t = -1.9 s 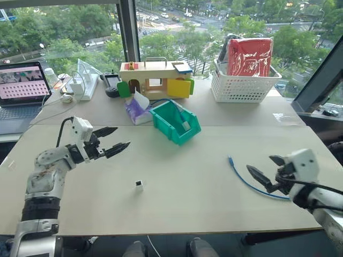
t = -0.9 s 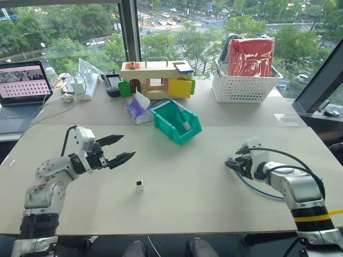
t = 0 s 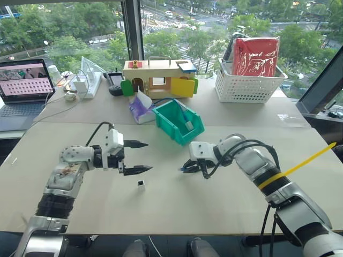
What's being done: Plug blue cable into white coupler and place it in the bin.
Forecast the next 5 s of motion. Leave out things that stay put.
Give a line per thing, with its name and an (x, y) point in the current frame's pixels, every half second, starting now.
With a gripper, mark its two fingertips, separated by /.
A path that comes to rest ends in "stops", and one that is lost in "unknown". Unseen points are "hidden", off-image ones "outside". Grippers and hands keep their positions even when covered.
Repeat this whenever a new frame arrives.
blue network cable: (208, 164) (208, 164) (208, 164) (212, 163) (219, 159) (225, 156) (225, 157) (223, 157) (224, 156) (226, 154) (228, 153)
left gripper: (149, 145)/(153, 167) (172, 154)/(173, 176) (183, 160)/(184, 180) (189, 162)/(191, 177) (196, 162)/(199, 172) (204, 163)/(206, 168) (205, 164)/(208, 168) (205, 163)/(207, 168) (204, 162)/(207, 168) (200, 160)/(206, 169) (197, 157)/(205, 171)
right gripper: (183, 172)/(182, 168) (193, 172)/(197, 154) (207, 167)/(220, 151) (215, 166)/(228, 153) (221, 165)/(228, 156) (227, 164)/(228, 158) (220, 163)/(219, 158) (208, 163)/(207, 157) (208, 162)/(206, 156) (211, 161)/(210, 156) (215, 160)/(214, 155)

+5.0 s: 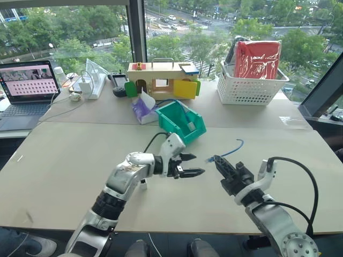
blue network cable: (228, 153) (232, 139) (232, 132) (232, 134) (233, 135) (234, 137) (247, 140) (256, 142) (257, 139) (251, 136) (247, 136)
small white coupler: (140, 185) (143, 184) (145, 184) (145, 184) (148, 177) (153, 166) (172, 166) (181, 173) stops
left gripper: (197, 157)/(205, 171) (152, 151)/(164, 165) (125, 161)/(140, 173) (136, 176)/(152, 179) (149, 174)/(161, 177) (165, 162)/(167, 170) (183, 167)/(182, 175) (192, 174)/(189, 186) (185, 165)/(184, 182) (167, 160)/(169, 178) (165, 163)/(169, 180)
right gripper: (215, 160)/(214, 155) (218, 147)/(218, 143) (217, 141)/(217, 137) (217, 143)/(217, 139) (218, 144)/(218, 141) (220, 145)/(219, 141) (230, 147)/(231, 143) (237, 148)/(238, 144) (237, 146)/(238, 141) (232, 143)/(233, 139) (229, 143)/(230, 139)

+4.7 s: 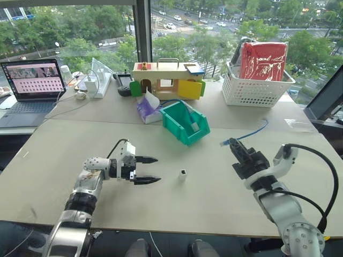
blue network cable: (248, 135) (247, 137) (247, 139) (245, 142) (231, 146) (219, 149) (208, 151) (206, 152) (202, 152) (202, 152) (212, 143)
small white coupler: (183, 174) (183, 174) (183, 174) (183, 174) (186, 176) (188, 176) (190, 176) (190, 176) (192, 178) (193, 180) (199, 170)
left gripper: (158, 161)/(161, 179) (170, 165)/(174, 181) (181, 168)/(187, 183) (185, 173)/(189, 180) (188, 176)/(191, 182) (190, 177)/(192, 182) (191, 177)/(194, 182) (192, 177)/(195, 182) (193, 179)/(196, 184) (195, 182)/(198, 186) (194, 182)/(198, 189)
right gripper: (229, 142)/(230, 138) (229, 144)/(230, 140) (229, 145)/(230, 141) (226, 152)/(227, 149) (213, 160)/(213, 156) (204, 164)/(205, 160) (196, 167)/(196, 163) (195, 169)/(195, 164) (193, 171)/(193, 167) (195, 174)/(195, 170) (201, 163)/(202, 159)

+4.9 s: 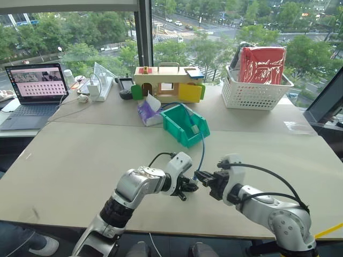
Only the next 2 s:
blue network cable: (203, 156) (247, 92) (222, 99) (198, 106) (183, 111)
small white coupler: (194, 182) (221, 120) (209, 124) (197, 128) (190, 131)
left gripper: (196, 184)/(199, 188) (185, 176)/(194, 193) (166, 163)/(177, 177) (147, 151)/(160, 162) (133, 140)/(148, 149)
right gripper: (195, 175)/(195, 171) (227, 112)/(228, 109) (223, 113)/(230, 107) (219, 114)/(233, 105) (228, 131)/(248, 119)

